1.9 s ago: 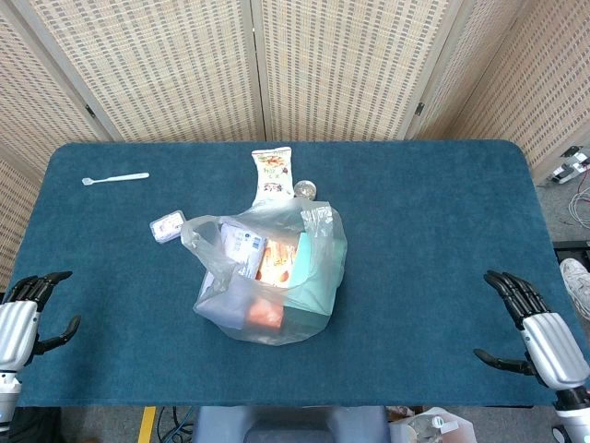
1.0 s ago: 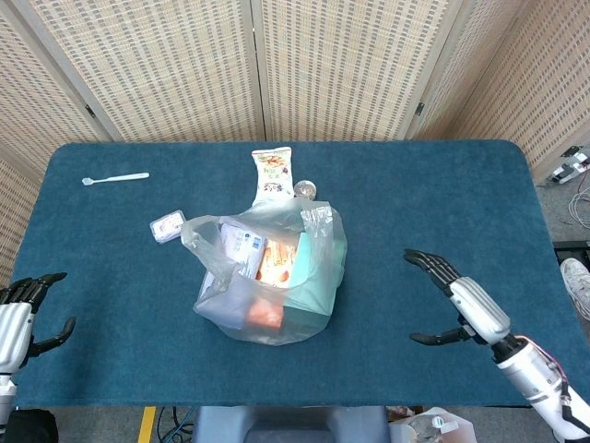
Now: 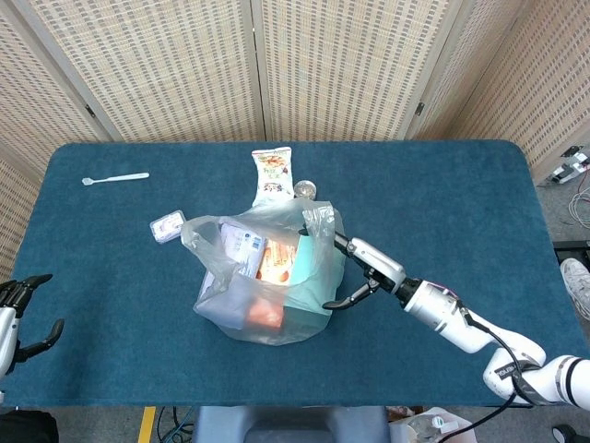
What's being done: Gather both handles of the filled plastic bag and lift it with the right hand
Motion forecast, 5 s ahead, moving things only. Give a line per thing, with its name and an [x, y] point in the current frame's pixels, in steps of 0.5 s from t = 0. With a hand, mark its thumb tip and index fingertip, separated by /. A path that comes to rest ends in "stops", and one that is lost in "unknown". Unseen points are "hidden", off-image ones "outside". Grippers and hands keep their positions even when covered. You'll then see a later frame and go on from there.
left robot hand: [62, 320]/[53, 275] [60, 320]/[50, 274] [53, 318]/[42, 273] [60, 296]/[49, 253] [83, 257]/[64, 226] [130, 236]/[113, 209] [168, 242]/[160, 202] [191, 246]/[200, 207] [188, 246]/[197, 220] [175, 243]/[175, 225] [164, 240]/[160, 225]
right robot hand: [324, 305]/[300, 232] [306, 294]/[280, 229] [293, 290]/[262, 234] [301, 298]/[263, 248] [322, 305]/[284, 255] [322, 308]/[283, 258] [323, 305]/[286, 256] [323, 304]/[286, 254] [315, 301]/[280, 253] [293, 300]/[265, 265] [279, 300]/[264, 281]

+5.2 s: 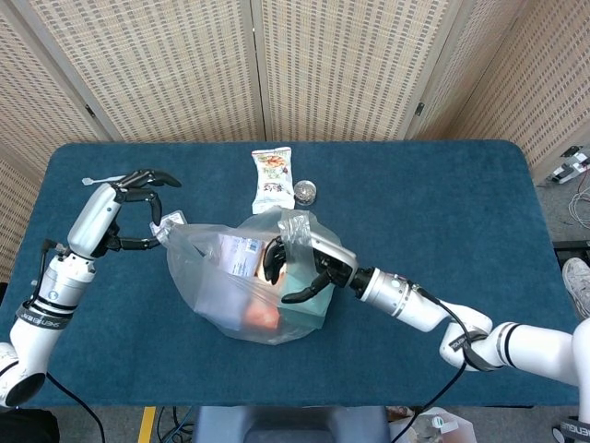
left robot hand: [160, 240]/[157, 224] [171, 239]/[170, 223] [180, 238]/[185, 220] [167, 232]/[174, 206] [166, 232]/[173, 204] [170, 236]/[178, 207] [180, 240]/[189, 209] [195, 245]/[205, 213] [201, 248]/[214, 211] [207, 249]/[222, 212] [211, 249]/[228, 210]
right robot hand: [282, 300]/[273, 283] [277, 307]/[251, 266] [276, 312]/[247, 251] [276, 317]/[238, 246] [264, 321]/[222, 248] [247, 318]/[206, 243] [239, 320]/[202, 244] [234, 325]/[207, 248] [231, 326]/[201, 252] [226, 325]/[187, 256] [221, 329]/[181, 269]

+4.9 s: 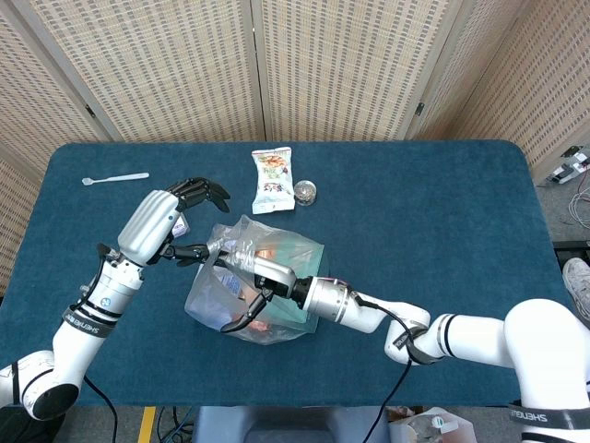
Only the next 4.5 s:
filled translucent plastic bag: [254, 281] [254, 281] [254, 278] [255, 276] [255, 277] [258, 278] [254, 275] [240, 270] [230, 269] [229, 269]
left robot hand: [212, 249]/[228, 211] [208, 250]/[227, 205] [200, 245]/[207, 180] [166, 232]/[157, 163] [134, 235]/[119, 167] [125, 246]/[109, 176] [122, 249]/[105, 181] [121, 250]/[102, 183] [121, 250]/[102, 183] [110, 264]/[94, 201]
right robot hand: [221, 330]/[178, 264] [220, 326]/[191, 291] [221, 313]/[212, 293] [221, 307]/[215, 289] [222, 284]/[210, 280] [225, 259]/[211, 268] [213, 236]/[219, 258] [199, 217]/[218, 248] [178, 210]/[200, 246] [177, 209]/[201, 246]

